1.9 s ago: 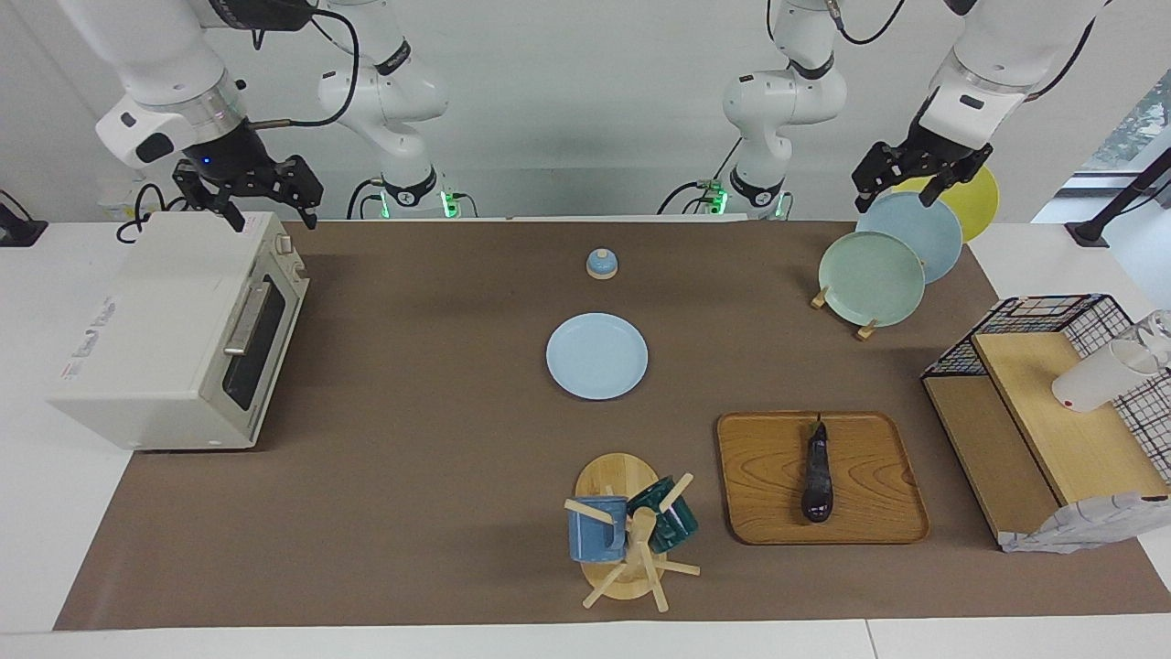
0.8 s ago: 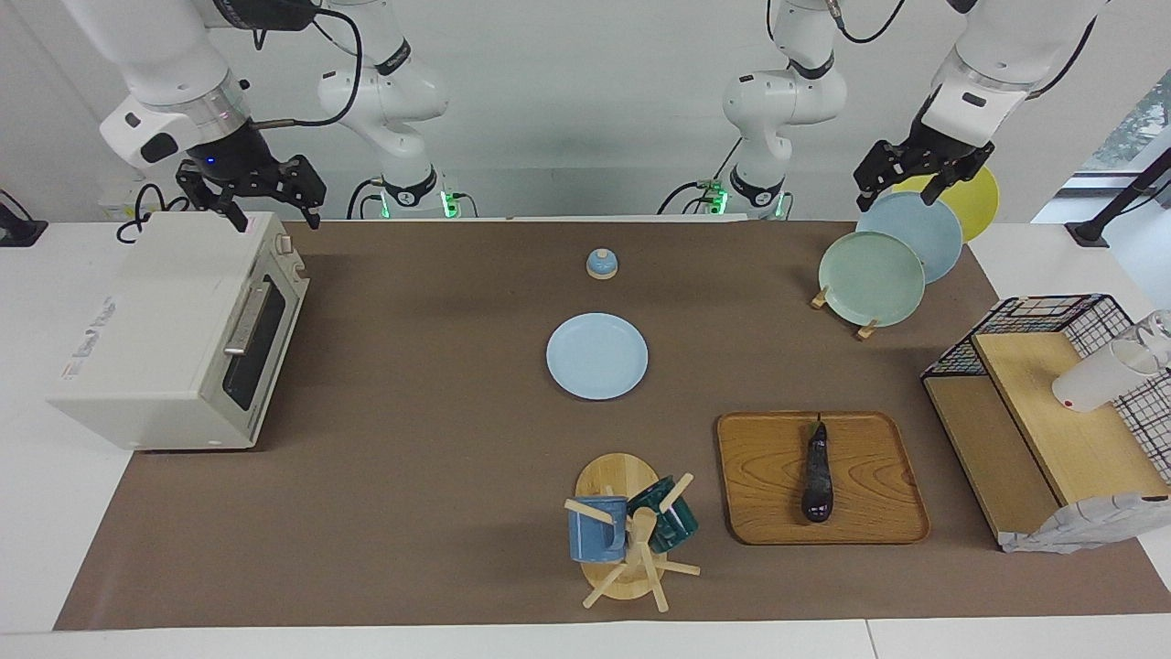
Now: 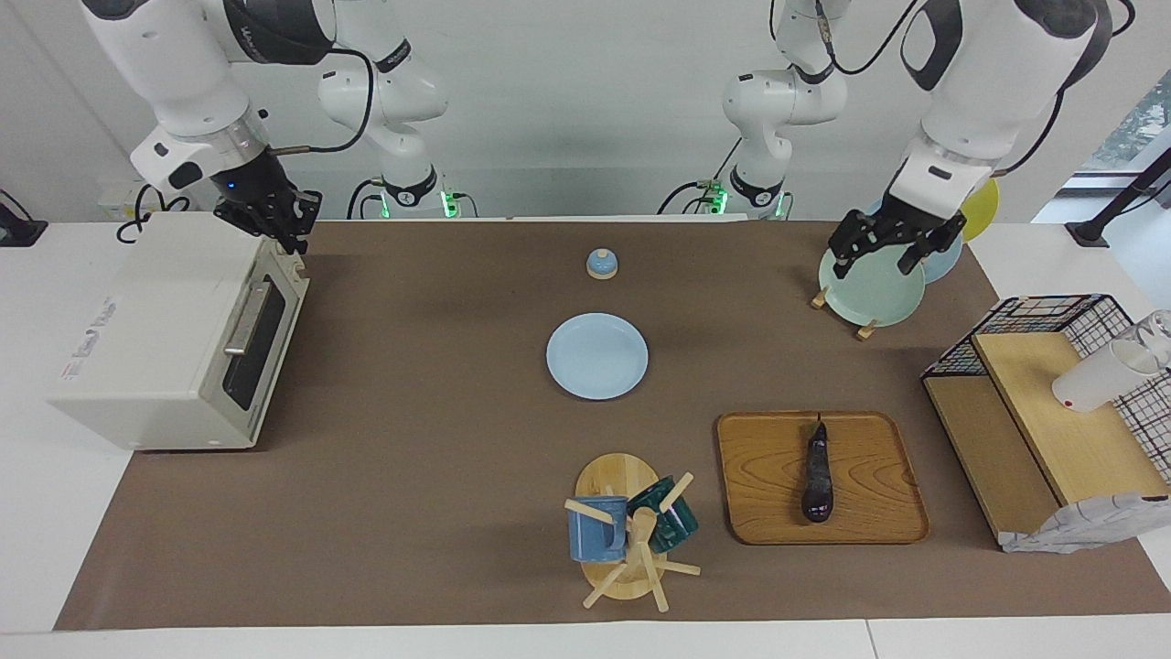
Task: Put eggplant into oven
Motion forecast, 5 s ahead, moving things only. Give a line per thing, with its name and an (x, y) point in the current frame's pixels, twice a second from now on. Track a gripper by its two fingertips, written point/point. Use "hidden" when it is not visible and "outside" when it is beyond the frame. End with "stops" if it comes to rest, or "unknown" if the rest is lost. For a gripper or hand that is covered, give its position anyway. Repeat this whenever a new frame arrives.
dark purple eggplant: (818, 472) (818, 472) (818, 472) (818, 472) (818, 472) (818, 472) (816, 469) (780, 411) (676, 354) (622, 335) (593, 327)
oven door with glass window: (262, 348) (262, 348) (262, 348) (262, 348) (276, 350) (298, 357) (316, 369) stops
robot's left gripper: (826, 328)/(883, 324) (812, 423)/(867, 422) (796, 460)/(852, 463) (801, 471)/(857, 479) (801, 476)/(856, 486) (797, 481)/(840, 490) (804, 483)/(826, 487) (779, 427)/(802, 428) (660, 358)/(682, 357) (591, 337)/(610, 337) (577, 340)/(596, 340)
robot's right gripper: (293, 266)/(293, 266) (253, 285)/(253, 285) (245, 308)/(246, 308) (247, 311)/(248, 311) (299, 322)/(299, 322) (354, 355)/(354, 355) (373, 378)/(373, 378) (394, 377)/(394, 377) (388, 373)/(405, 376) (373, 365)/(420, 371) (372, 368)/(420, 370)

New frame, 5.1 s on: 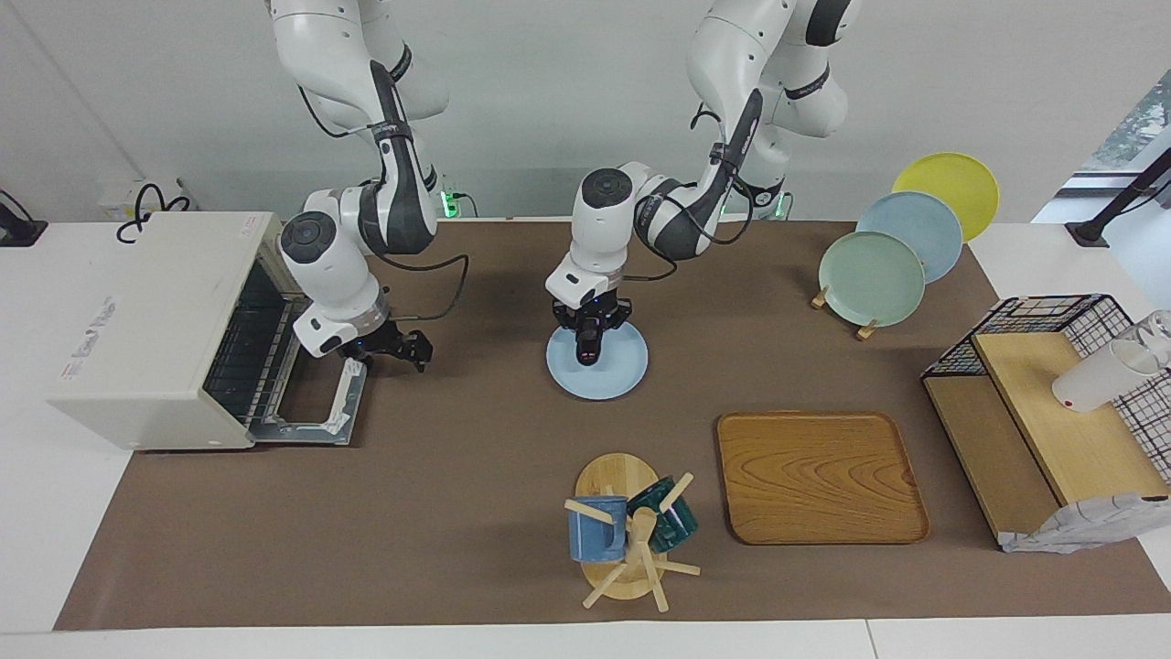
dark purple eggplant: (589, 326) (589, 335) (589, 335) (589, 335) (589, 335) (589, 335) (589, 335) (589, 335) (587, 327) (550, 324) (487, 339)
light blue plate: (597, 355) (597, 355) (597, 355) (597, 355) (597, 355) (597, 355) (597, 355) (597, 355) (591, 343) (561, 339) (491, 348)
robot's left gripper: (577, 341)/(596, 341) (574, 344)/(619, 342) (643, 338)/(696, 333) (775, 320)/(834, 316) (818, 277)/(879, 272) (824, 229)/(886, 223) (828, 222)/(889, 215) (827, 228)/(887, 221) (844, 238)/(905, 232) stops
robot's right gripper: (373, 368)/(421, 370) (381, 367)/(429, 367) (399, 363)/(448, 361) (524, 327)/(577, 327) (619, 345)/(669, 347) (621, 345)/(668, 345) (625, 344)/(658, 344) (622, 345)/(654, 344) (633, 347)/(642, 346) (610, 340)/(611, 340) (557, 343)/(559, 343)

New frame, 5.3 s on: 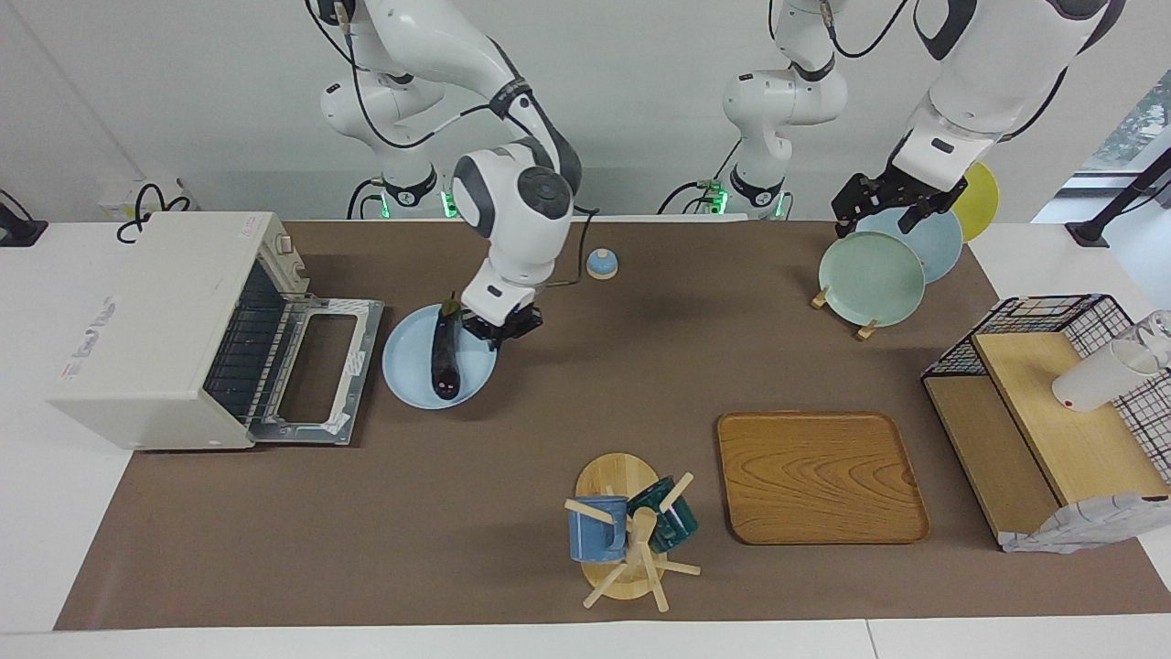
dark purple eggplant: (446, 353) (380, 350) (295, 352) (234, 353) (230, 349) (248, 341) (270, 336) stops
light blue plate: (439, 357) (381, 349) (307, 349) (254, 349) stops
robot's right gripper: (494, 349)/(495, 349) (408, 335)/(409, 335) (340, 327)/(341, 327) (297, 336)/(299, 336) (304, 333)/(307, 333) (303, 332)/(332, 327) (365, 352)/(366, 352) (373, 363)/(373, 363) stops

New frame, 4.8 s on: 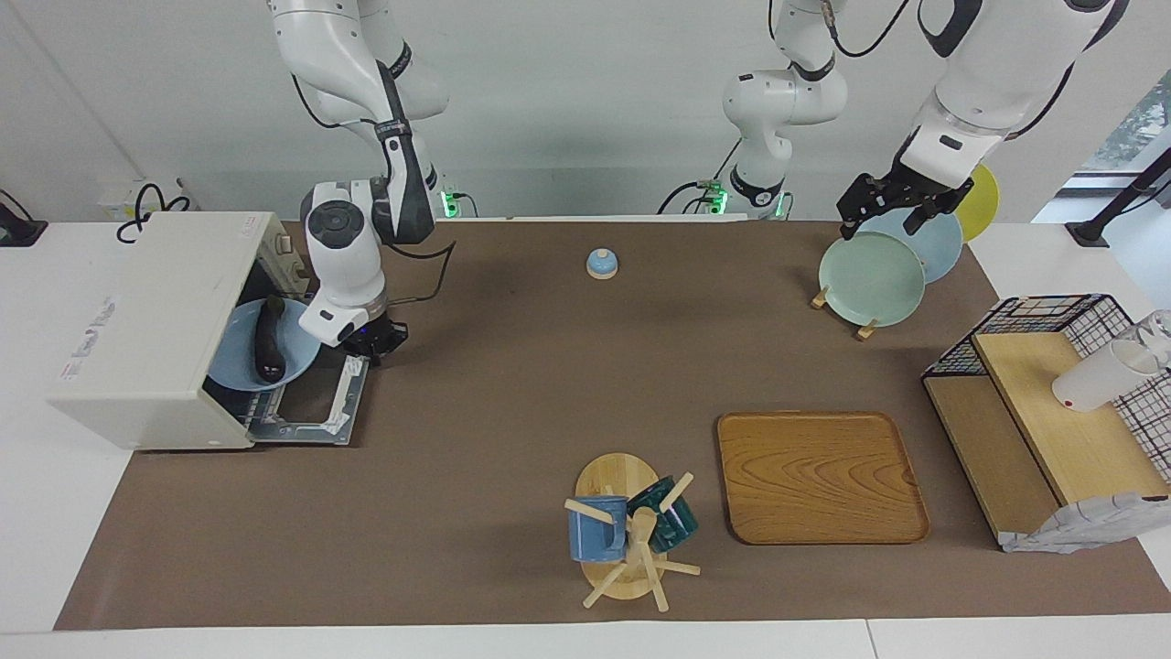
dark purple eggplant: (269, 339) (250, 332) (221, 333) hidden hidden hidden hidden hidden hidden hidden hidden
light blue plate: (260, 344) (248, 341) (220, 342) stops
oven door with glass window: (320, 372) (306, 361) (271, 350) (262, 348) stops
robot's right gripper: (375, 364)/(376, 364) (351, 355)/(351, 355) (253, 327)/(254, 326) (271, 282)/(272, 282) (277, 267)/(297, 262) (240, 268)/(309, 257) (232, 266)/(300, 257) (222, 264)/(290, 257) (233, 260)/(301, 251) stops

